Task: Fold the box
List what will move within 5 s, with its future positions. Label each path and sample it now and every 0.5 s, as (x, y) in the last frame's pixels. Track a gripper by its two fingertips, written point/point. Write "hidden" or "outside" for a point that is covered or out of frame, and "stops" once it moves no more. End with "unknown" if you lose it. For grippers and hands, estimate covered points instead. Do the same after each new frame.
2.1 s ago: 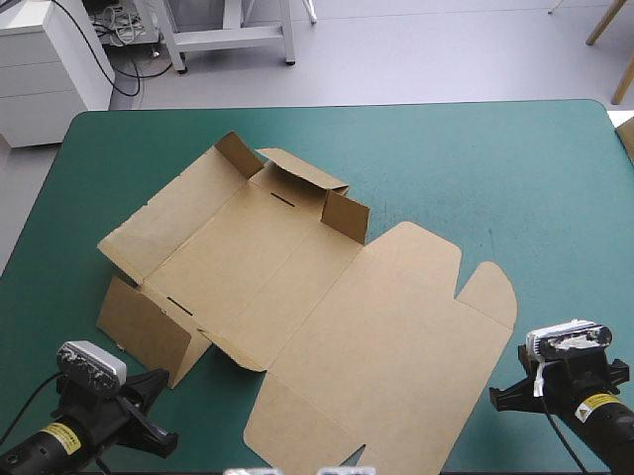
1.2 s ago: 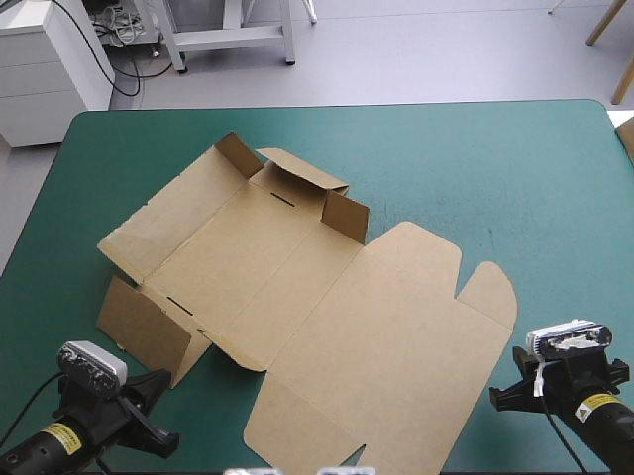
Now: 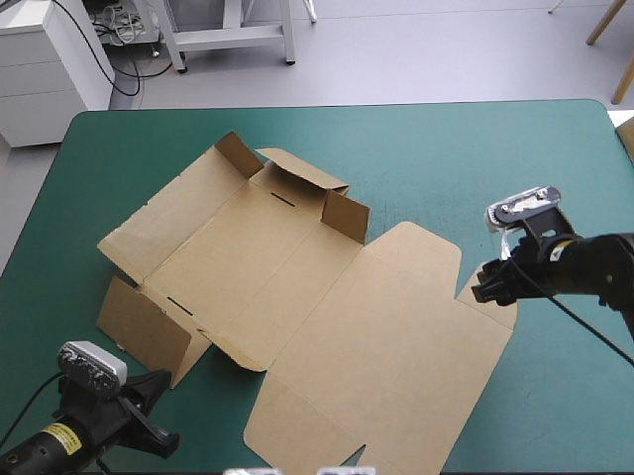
brown cardboard box: (313, 309) (313, 309) (313, 309) (313, 309) (313, 309) (313, 309) (313, 309) (312, 309) (303, 308) (299, 314) (310, 331)
right gripper: (479, 277)/(488, 265) (451, 244)/(449, 223) (420, 216)/(408, 188) (379, 209)/(369, 183) (351, 213)/(352, 189) (338, 220)/(350, 199) (336, 224)/(347, 206) (338, 224)/(344, 214) (330, 223)/(334, 217) (326, 227)/(329, 221) (337, 239)/(340, 233)

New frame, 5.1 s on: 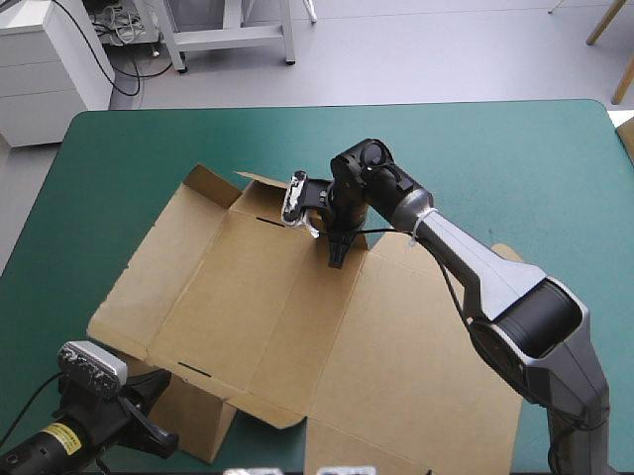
brown cardboard box: (312, 333) (333, 337) (335, 322) stops
left gripper: (169, 373)/(165, 370) (169, 373)/(165, 370) (169, 373)/(165, 370) (169, 373)/(165, 370) (169, 373)/(165, 370) (169, 373)/(165, 370) (169, 373)/(165, 370) (169, 373)/(165, 370) (184, 381)/(152, 363) (191, 380)/(147, 357) (189, 355)/(161, 337)
right gripper: (339, 241)/(342, 236) (345, 244)/(347, 238) (329, 235)/(330, 228) (323, 231)/(326, 207) (339, 201)/(348, 160) (396, 225)/(420, 184) (469, 302)/(514, 266) (501, 354)/(551, 335) (507, 369)/(557, 356) (504, 374)/(553, 360) (503, 375)/(552, 361)

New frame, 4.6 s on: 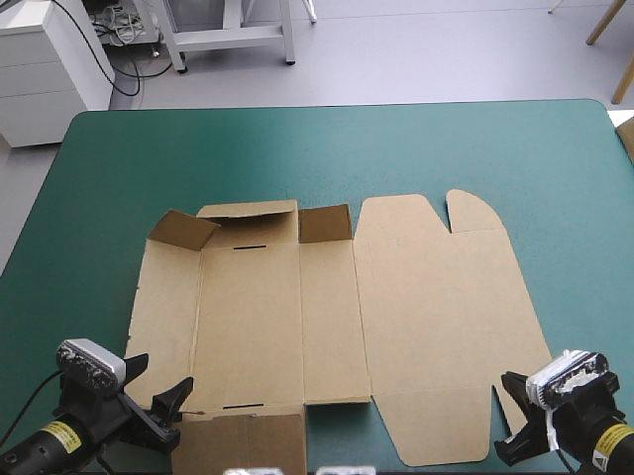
left gripper: (191, 379)/(147, 356) (188, 348)/(166, 332) (179, 325)/(169, 312) (160, 313)/(149, 299) (141, 300)/(129, 287) (133, 295)/(122, 290) (141, 313)/(127, 309) (153, 338)/(135, 329) (157, 346)/(140, 335) (159, 345)/(145, 335) (153, 329)/(138, 319)

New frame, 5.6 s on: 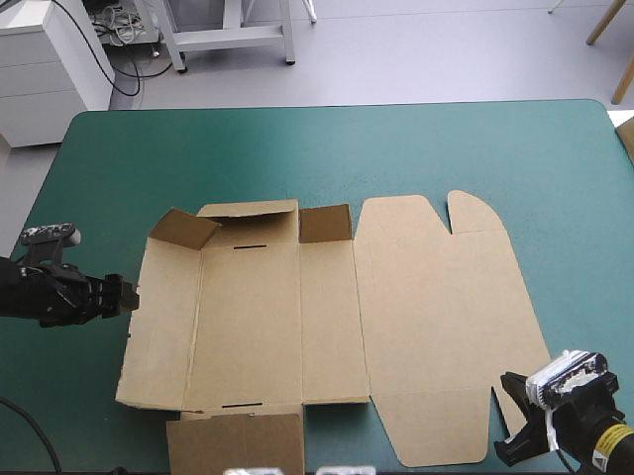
brown cardboard box: (332, 325) (332, 325) (333, 325) (338, 325) (334, 320) (327, 315) (335, 318) (343, 324) (346, 329) (348, 334) (348, 338)
left gripper: (138, 300)/(121, 288) (158, 324)/(131, 328) (187, 341)/(158, 345) (184, 347)/(175, 346) (177, 318)/(172, 314) (171, 280)/(165, 276) (199, 252)/(195, 247) (231, 246)/(228, 240) (250, 250)/(249, 244) (270, 254)/(270, 248) (275, 258)/(275, 252)
right gripper: (503, 375)/(552, 361) (503, 375)/(552, 361) (503, 375)/(552, 361) (503, 375)/(552, 361) (503, 375)/(552, 361) (503, 375)/(552, 361) (503, 375)/(552, 361) (502, 373)/(542, 362) (501, 371)/(526, 362) (499, 368)/(509, 363) (495, 367)/(508, 359)

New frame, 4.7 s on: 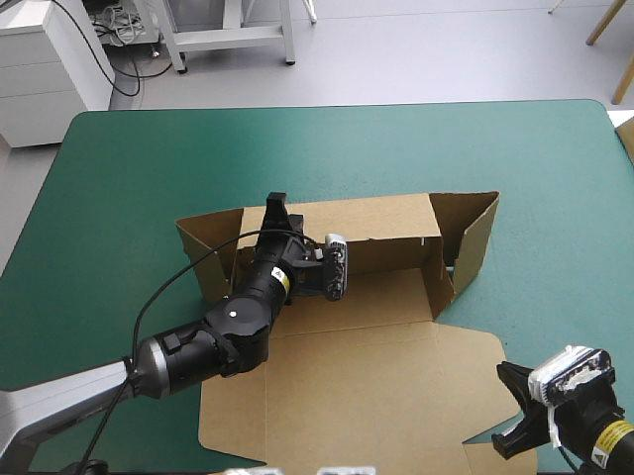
right gripper: (498, 367)/(503, 363) (493, 368)/(512, 356) (494, 363)/(529, 343) (513, 317)/(552, 302) (504, 206)/(546, 198) (474, 136)/(498, 117) (456, 144)/(454, 112) (448, 175)/(447, 148) (453, 209)/(453, 187) (454, 243)/(458, 222) (451, 279)/(458, 258)

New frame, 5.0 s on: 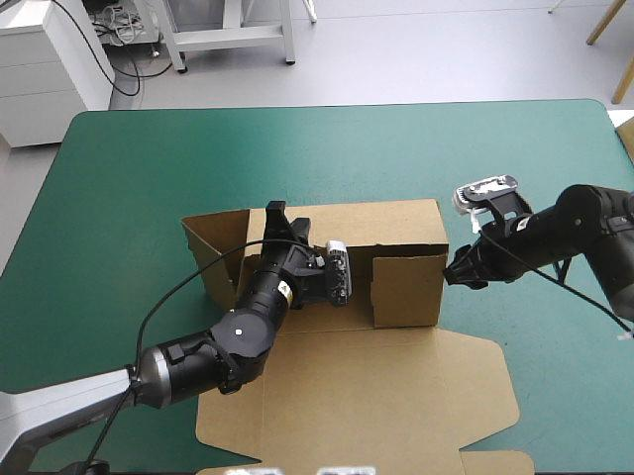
brown cardboard box: (344, 343) (344, 343) (345, 343) (342, 343) (339, 343) (337, 341) (339, 339) (347, 334) (375, 323) (386, 322) (386, 321)
left gripper: (278, 262)/(278, 256) (279, 262)/(279, 256) (281, 263)/(281, 256) (296, 270)/(298, 248) (310, 278)/(316, 240) (317, 280)/(323, 231) (313, 276)/(317, 221) (291, 254)/(283, 200) (214, 189)/(169, 155) (161, 250)/(114, 224) (130, 323)/(61, 330)
right gripper: (453, 279)/(459, 257) (420, 283)/(436, 266) (415, 287)/(442, 277) (414, 283)/(434, 277) (414, 280)/(426, 276) (414, 275)/(422, 273) (417, 268)/(425, 266) (427, 258)/(435, 256) (456, 236)/(464, 235) (451, 210)/(459, 209) (443, 208)/(451, 207)

